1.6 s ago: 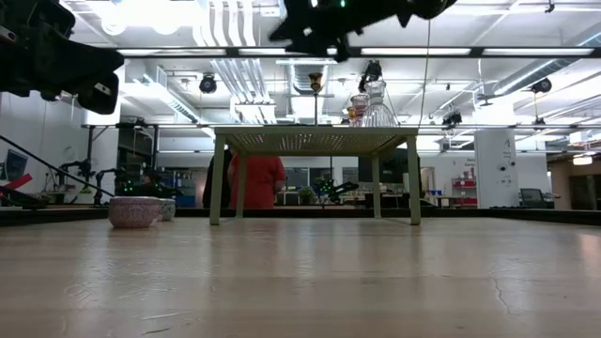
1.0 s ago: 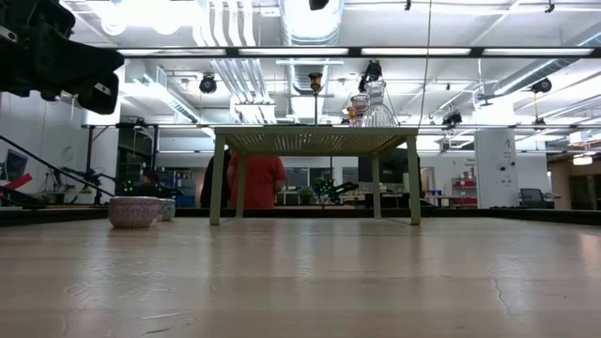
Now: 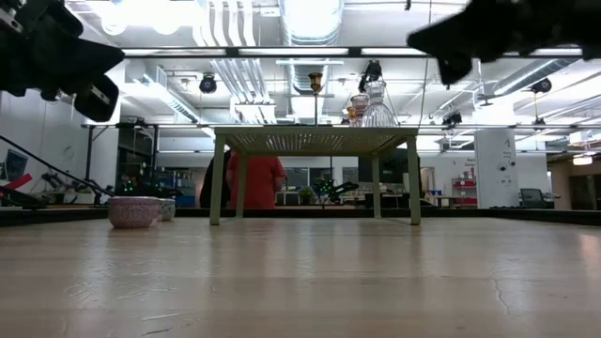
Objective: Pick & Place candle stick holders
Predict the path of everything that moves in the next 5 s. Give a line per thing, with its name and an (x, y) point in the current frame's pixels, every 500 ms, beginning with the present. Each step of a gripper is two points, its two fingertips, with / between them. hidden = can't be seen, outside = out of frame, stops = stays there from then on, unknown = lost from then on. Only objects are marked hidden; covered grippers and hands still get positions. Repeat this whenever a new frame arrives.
tall brass candlestick holder: hidden hidden hidden hidden hidden hidden hidden hidden hidden (54, 111) (106, 100)
robot's left gripper: (117, 43)/(116, 42) (57, 34)/(55, 32) (1, 26)/(1, 26) outside outside outside outside outside outside (26, 37)/(21, 32) (156, 16)/(155, 12)
robot's right gripper: (405, 42)/(405, 42) (442, 106)/(442, 106) stops

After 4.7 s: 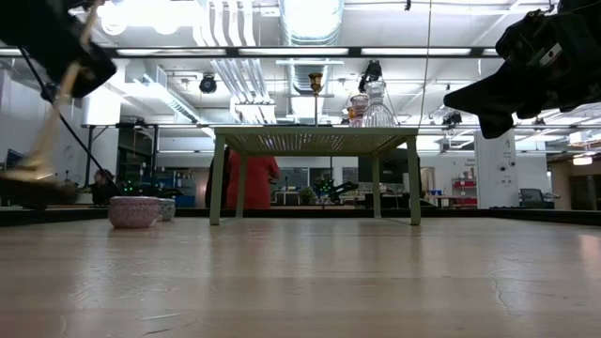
tall brass candlestick holder: (54, 111) (140, 93) (226, 75) (298, 62) (312, 69) (323, 75) stops
robot's left gripper: (85, 24)/(80, 19) (189, 8)/(188, 6) (255, 2)/(255, 0) (290, 33)/(292, 31) (324, 51)/(325, 50) (323, 65)/(325, 64) (321, 66)/(323, 65) (320, 68)/(321, 68) (313, 74)/(322, 69) (292, 74)/(300, 69) (230, 35)/(228, 25)
robot's right gripper: (443, 102)/(443, 102) (443, 103)/(443, 103) (452, 67)/(452, 67) (455, 108)/(455, 108) stops

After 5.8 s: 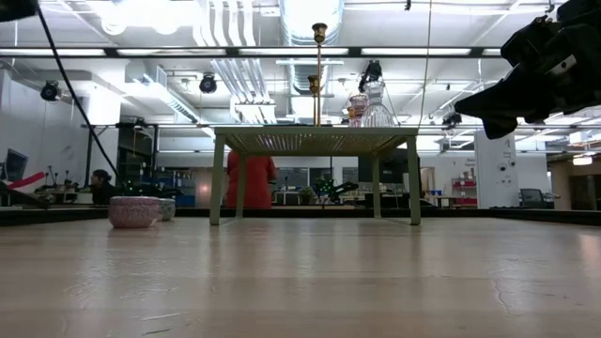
tall brass candlestick holder: hidden hidden hidden hidden hidden hidden hidden (77, 85) (223, 60) (269, 68) (287, 75)
robot's left gripper: outside outside outside outside outside outside outside outside (233, 7)/(236, 1) (269, 40)/(273, 35) (293, 53)/(297, 50)

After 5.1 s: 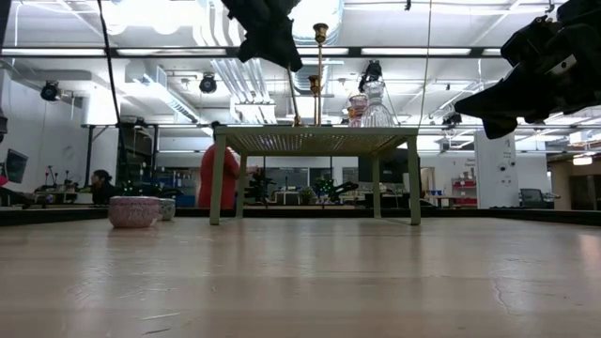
robot's left gripper: (294, 56)/(298, 53) (292, 55)/(297, 50) (292, 49)/(301, 40) (285, 57)/(293, 49) (285, 66)/(292, 61) (284, 58)/(289, 52) (290, 61)/(296, 55) (289, 62)/(296, 57) (283, 76)/(288, 74) (286, 68)/(292, 67) (288, 62)/(294, 60)

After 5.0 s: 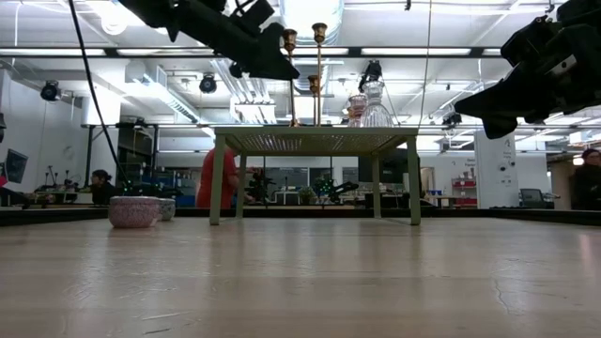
tall brass candlestick holder: (291, 78) (293, 76) (302, 68) (310, 75) (315, 77) stops
robot's left gripper: (288, 62)/(294, 60) (293, 64)/(294, 64) (301, 48)/(302, 47) (310, 56)/(311, 54) (314, 61)/(315, 60) (317, 60)/(318, 58) (315, 62)/(317, 60) (312, 69)/(317, 64) (280, 74)/(286, 66) (217, 55)/(221, 44) (186, 94)/(190, 84)

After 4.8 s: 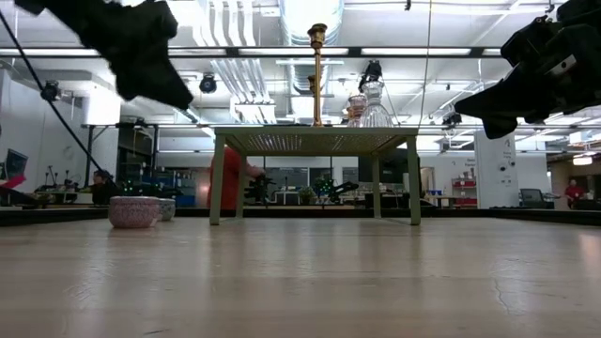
robot's left gripper: (188, 85)/(191, 76) (175, 121)/(180, 111) (173, 130)/(180, 122) (168, 132)/(181, 118) (144, 154)/(162, 144) (135, 174)/(154, 170) (139, 182)/(158, 176) (133, 191)/(150, 189) (132, 199)/(151, 196) (129, 201)/(145, 201) (133, 199)/(149, 198)

